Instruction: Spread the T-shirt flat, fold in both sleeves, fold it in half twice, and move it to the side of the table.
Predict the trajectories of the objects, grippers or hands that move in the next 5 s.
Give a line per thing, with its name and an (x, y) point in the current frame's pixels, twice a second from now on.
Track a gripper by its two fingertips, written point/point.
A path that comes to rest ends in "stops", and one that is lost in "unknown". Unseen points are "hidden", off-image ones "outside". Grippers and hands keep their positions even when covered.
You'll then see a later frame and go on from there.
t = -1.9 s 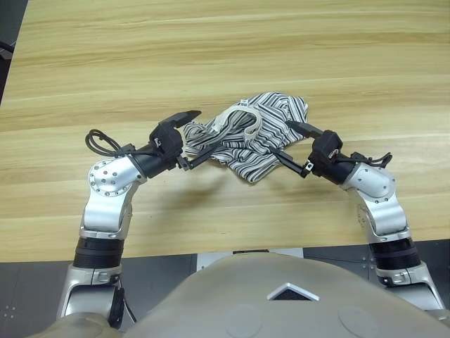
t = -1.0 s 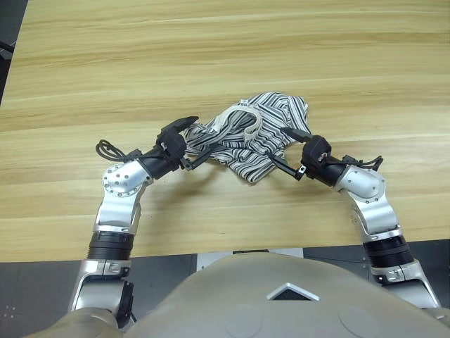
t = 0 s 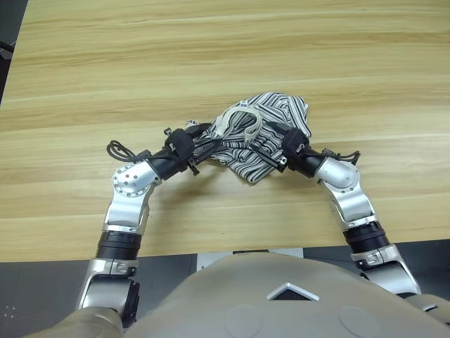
black and white striped T-shirt: (252, 134) (253, 134) (253, 133) (253, 132) (242, 125) (238, 129) (240, 134) (240, 132) (238, 130) (238, 130) (235, 74)
left gripper: (212, 124)/(223, 141) (211, 126)/(220, 138) (211, 128)/(217, 136) (211, 130)/(214, 133) (181, 87)/(184, 93) (174, 72)/(177, 81) (180, 74)/(182, 85) (176, 73)/(178, 84) (165, 70)/(167, 82) (165, 70)/(166, 81) outside
right gripper: (266, 123)/(250, 144) (264, 124)/(252, 140) (263, 125)/(255, 136) (262, 127)/(258, 132) (282, 107)/(277, 111) (276, 108)/(269, 117) (253, 131)/(244, 146) (237, 155)/(227, 175) (231, 145)/(223, 162) (232, 146)/(228, 153) (291, 32)/(285, 36)

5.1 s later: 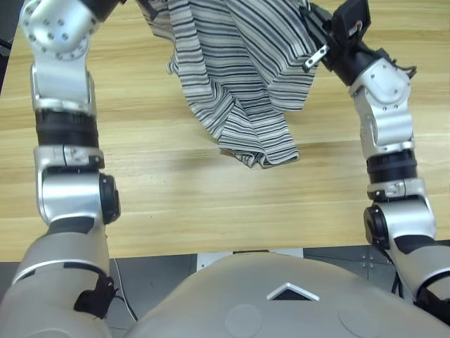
black and white striped T-shirt: (235, 60) (246, 11) (240, 23) (240, 81) (231, 119) (232, 120) (230, 126) (222, 143) (219, 150) stops
left gripper: outside outside outside (182, 121)/(182, 125) (201, 173)/(200, 181) (203, 143)/(202, 158) (203, 142)/(201, 156) (200, 172)/(195, 185) (163, 147)/(165, 166) (132, 141)/(141, 158) (125, 161)/(134, 175)
right gripper: (305, 3)/(300, 7) outside outside (294, 94)/(292, 100) (270, 172)/(270, 178) (281, 133)/(277, 143) (283, 127)/(278, 140) (296, 124)/(290, 138) (308, 105)/(300, 119) (313, 98)/(305, 112) (313, 104)/(305, 118)

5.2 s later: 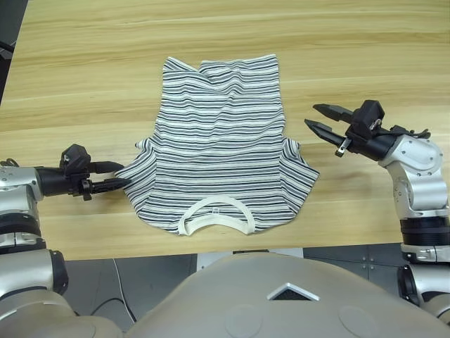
left gripper: (124, 167)/(131, 181) (127, 163)/(133, 172) (130, 160)/(134, 164) (146, 158)/(150, 161) (173, 154)/(176, 162) (189, 146)/(192, 158) (162, 144)/(166, 159) (150, 156)/(153, 175) (163, 175)/(162, 196) (186, 174)/(184, 197) (150, 142)/(157, 167)
right gripper: (313, 106)/(304, 120) (311, 108)/(303, 122) (310, 110)/(302, 124) (306, 112)/(298, 126) (301, 115)/(294, 128) (309, 110)/(301, 124) (325, 102)/(317, 115) (331, 98)/(321, 111) (328, 97)/(319, 111) (328, 110)/(319, 122) (318, 161)/(312, 171)

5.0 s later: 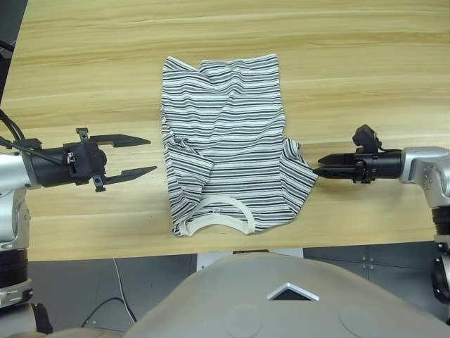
left gripper: (150, 142)/(157, 167) (154, 142)/(161, 166) (153, 142)/(160, 166) (156, 142)/(163, 165) (159, 143)/(166, 167) (163, 143)/(169, 167) (167, 140)/(172, 164) (166, 162)/(167, 184) (161, 202)/(158, 218) (172, 205)/(168, 218) (189, 204)/(184, 218)
right gripper: (318, 161)/(312, 171) (313, 168)/(306, 185) (309, 180)/(304, 186) (312, 173)/(308, 177) (290, 168)/(286, 172) (262, 173)/(258, 179) (250, 175)/(247, 186) (265, 179)/(266, 199) (293, 189)/(297, 216) (277, 195)/(282, 220) (265, 189)/(270, 213)

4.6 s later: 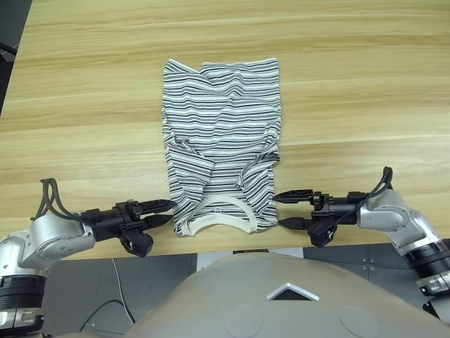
black and white striped T-shirt: (221, 144) (222, 144) (224, 147) (225, 150) (227, 153) (228, 151) (228, 134) (227, 126) (227, 124) (226, 123) (233, 134)
left gripper: (176, 204)/(173, 216) (193, 204)/(187, 218) (195, 206)/(190, 218) (196, 209)/(192, 218) (198, 211)/(195, 218) (192, 192)/(189, 199) (184, 122)/(183, 132) (179, 85)/(181, 98) (177, 75)/(185, 92) (206, 112)/(205, 127) (220, 140)/(214, 150)
right gripper: (272, 198)/(278, 222) (263, 187)/(269, 211) (270, 193)/(275, 211) (276, 199)/(281, 211) (283, 205)/(288, 212) (289, 187)/(292, 195) (280, 117)/(280, 125) (273, 79)/(269, 93) (272, 74)/(262, 98) (266, 82)/(259, 111) (257, 115)/(252, 147)

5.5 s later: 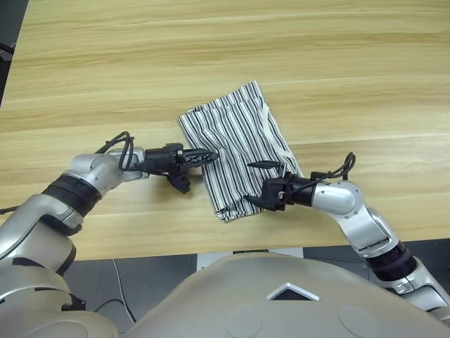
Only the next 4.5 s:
black and white striped T-shirt: (243, 154) (243, 154) (243, 154) (242, 153) (241, 153) (240, 152) (239, 154) (241, 169) (243, 169) (239, 156)
left gripper: (219, 155)/(212, 159) (184, 97)/(186, 111) (189, 209)/(181, 234) (202, 204)/(194, 227) (215, 199)/(208, 220) (228, 194)/(221, 213) (227, 206)/(222, 213) (214, 206)/(210, 213) (205, 183)/(203, 192) (200, 134)/(200, 142)
right gripper: (247, 165)/(243, 196) (304, 142)/(300, 178) (315, 146)/(324, 181) (304, 155)/(313, 184) (294, 163)/(303, 186) (283, 172)/(292, 189) (285, 182)/(290, 189) (288, 193)/(293, 200) (284, 177)/(288, 187) (275, 130)/(278, 141)

